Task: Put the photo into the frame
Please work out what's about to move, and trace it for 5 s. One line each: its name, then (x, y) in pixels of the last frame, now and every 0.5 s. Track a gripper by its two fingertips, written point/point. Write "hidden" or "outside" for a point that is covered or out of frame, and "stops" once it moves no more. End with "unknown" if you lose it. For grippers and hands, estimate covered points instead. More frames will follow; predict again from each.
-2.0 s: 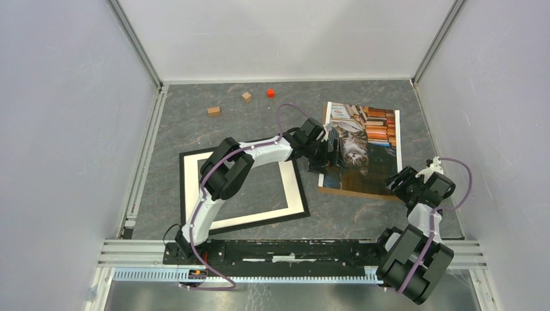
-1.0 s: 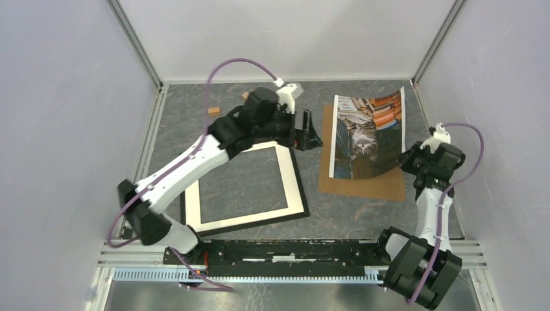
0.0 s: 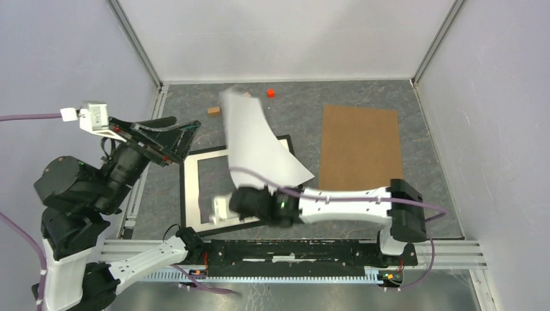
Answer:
cat photo with white back: (257, 150) (277, 168) (277, 168) (278, 168) (278, 167) (277, 166) (277, 166) (277, 165) (275, 159) (273, 138) (234, 122)
robot's left gripper: (178, 115)/(200, 118) (207, 119)/(232, 123) (237, 118)/(263, 126) (238, 128)/(263, 138) (241, 132)/(266, 143) (241, 132)/(266, 143) (242, 133)/(267, 144) (243, 133)/(268, 145) (244, 133)/(268, 144) (242, 131)/(267, 143) (200, 102)/(223, 118)
robot's right gripper: (256, 189)/(256, 189) (294, 213)/(292, 196) (280, 221)/(296, 199) (309, 202)/(328, 203) (302, 190)/(312, 197) (301, 183)/(308, 191) (306, 191)/(317, 199) (306, 182)/(313, 191) (308, 180)/(309, 180) (303, 147)/(303, 147) (238, 124)/(238, 124)

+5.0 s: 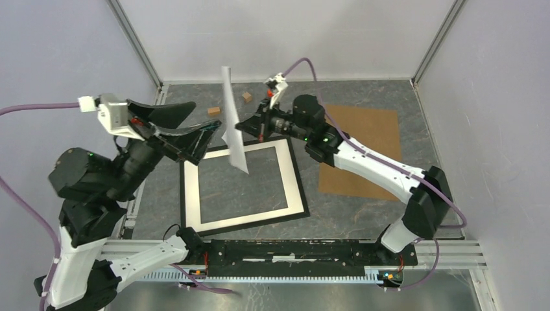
cat photo with white back: (233, 122) (217, 146) (228, 167) (236, 180) (239, 181) (238, 180) (237, 180) stops
robot's left gripper: (199, 102)/(222, 118) (200, 99)/(223, 114) (209, 97)/(233, 112) (238, 101)/(263, 113) (233, 115)/(260, 126) (231, 115)/(258, 126) (231, 115)/(258, 126) (231, 116)/(258, 126) (231, 116)/(258, 127) (234, 117)/(260, 128) (240, 120)/(267, 129)
robot's right gripper: (237, 124)/(237, 124) (218, 138)/(218, 138) (259, 151)/(259, 151) (280, 169)/(280, 169) (289, 169)/(289, 169) (289, 167)/(289, 167) (286, 168)/(286, 168) (288, 169)/(288, 169) (290, 173)/(293, 172) (286, 165)/(293, 162) (298, 165)/(314, 159)

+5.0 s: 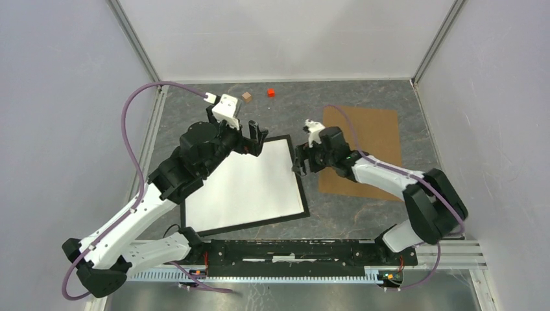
brown backing board: (361, 151) (361, 151) (361, 151) (362, 151) (358, 149) (344, 149) (332, 150) stops
robot's left gripper: (240, 120)/(266, 129) (276, 143)/(298, 146) (314, 166)/(335, 167) (317, 170)/(338, 165) (319, 167)/(338, 159) (311, 167)/(331, 158) (301, 171)/(319, 162) (291, 171)/(310, 163) (290, 177)/(309, 170) (295, 178)/(311, 170) (298, 176)/(307, 172)
robot's right gripper: (294, 167)/(309, 160) (373, 149)/(396, 155) (386, 165)/(407, 175) (384, 162)/(404, 171) (380, 158)/(399, 166) (370, 157)/(387, 164) (356, 158)/(372, 163) stops

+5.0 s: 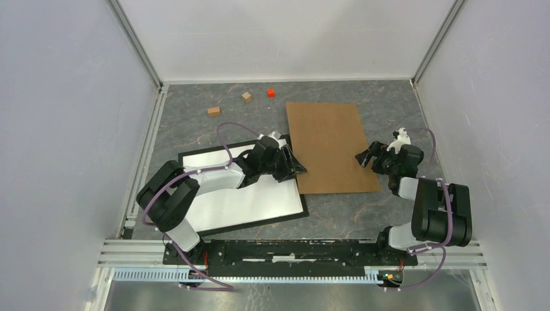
brown backing board: (330, 148) (333, 143) (333, 142) (328, 137) (309, 119) (295, 96) (293, 82) (295, 82) (293, 92) (281, 113) (262, 135)
robot's left gripper: (298, 175)/(307, 170) (307, 165)/(311, 162) (314, 162)/(314, 161) (310, 157)/(310, 157) (292, 145)/(292, 145) (281, 127)/(281, 127) (283, 120)/(283, 120) (286, 121)/(286, 121) (285, 124)/(285, 124) (269, 150)/(278, 145) (237, 146)/(257, 145)
robot's right gripper: (356, 156)/(372, 160) (356, 155)/(372, 160) (355, 155)/(372, 160) (367, 153)/(387, 159) (338, 156)/(355, 158) (326, 147)/(341, 150) (310, 132)/(313, 138) (323, 123)/(320, 129) (320, 123)/(320, 123) (318, 134)/(318, 134) (303, 145)/(303, 145)

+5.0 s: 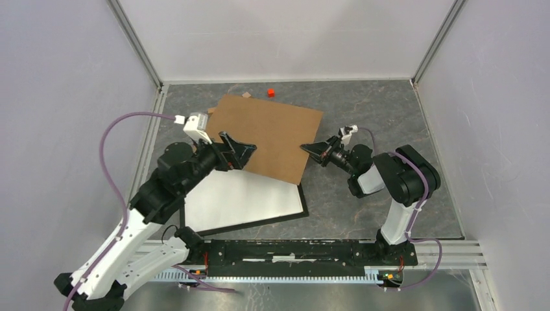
cat photo with white back: (240, 184) (240, 184) (240, 184) (240, 184) (239, 184) (239, 185) (239, 185) (240, 185) (243, 185) (247, 189) (251, 192)
brown backing board: (260, 137) (246, 155) (241, 167) (240, 170) (239, 171) (239, 174) (239, 176) (241, 177) (245, 177) (249, 181) (255, 186)
black picture frame: (240, 184) (240, 184) (240, 184) (240, 184) (239, 184) (239, 185) (239, 185) (240, 185) (243, 185) (247, 189) (251, 192)
robot's left gripper: (234, 145)/(254, 145) (217, 146)/(242, 148) (224, 135)/(250, 142) (228, 136)/(253, 145) (226, 140)/(251, 148) (228, 140)/(253, 150) (210, 144)/(236, 145) (164, 183)/(179, 164) (177, 183)/(184, 162) (192, 174)/(197, 155) (189, 173)/(197, 153)
robot's right gripper: (301, 146)/(301, 146) (290, 153)/(290, 153) (283, 159)/(283, 159) (282, 161)/(282, 161) (283, 166)/(283, 166) (283, 167)/(283, 167) (284, 169)/(284, 169) (289, 173)/(289, 173) (291, 172)/(291, 172) (293, 175)/(293, 175) (302, 181)/(302, 181)

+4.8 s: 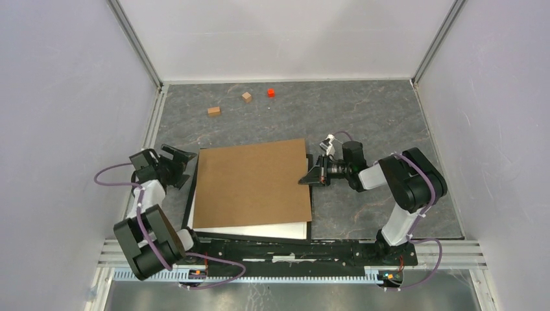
cat photo with white back: (250, 192) (253, 192) (253, 192) (252, 192) (252, 192) (252, 192) (253, 192) (254, 191) (259, 188) (264, 185) (270, 184)
brown backing board: (253, 184) (259, 189) (257, 188) (253, 188) (253, 190) (253, 191) (253, 191) (253, 190) (258, 187) (264, 184) (270, 183)
black picture frame: (250, 192) (253, 192) (253, 192) (252, 192) (252, 192) (252, 192) (253, 192) (254, 192) (259, 188) (264, 185) (270, 184)
robot's left gripper: (188, 174)/(195, 155) (191, 166)/(203, 148) (190, 165)/(203, 148) (191, 163)/(203, 146) (192, 163)/(204, 146) (192, 162)/(204, 146) (193, 164)/(205, 147) (194, 163)/(205, 147) (194, 164)/(206, 148) (199, 167)/(212, 151) (201, 177)/(213, 159)
robot's right gripper: (300, 182)/(300, 182) (308, 191)/(308, 191) (304, 189)/(304, 189) (299, 189)/(299, 189) (299, 192)/(299, 192) (297, 193)/(297, 193) (297, 194)/(300, 196) (295, 191)/(306, 191) (294, 184)/(309, 182) (305, 171)/(321, 169) (305, 168)/(322, 163)

